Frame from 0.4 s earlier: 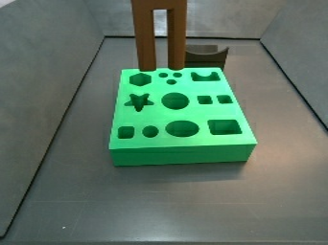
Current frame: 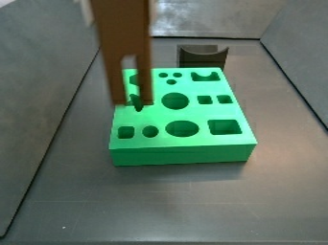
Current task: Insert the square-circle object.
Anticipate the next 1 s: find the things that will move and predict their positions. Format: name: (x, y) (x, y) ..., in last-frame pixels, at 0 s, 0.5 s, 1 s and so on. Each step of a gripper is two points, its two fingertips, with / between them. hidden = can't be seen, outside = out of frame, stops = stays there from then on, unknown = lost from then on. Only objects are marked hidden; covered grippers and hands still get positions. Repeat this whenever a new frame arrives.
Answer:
brown square-circle peg: (125, 44) (119, 80) (130, 88)
robot gripper: (90, 26)/(153, 23) (88, 65)/(147, 63) (101, 73)/(159, 71)

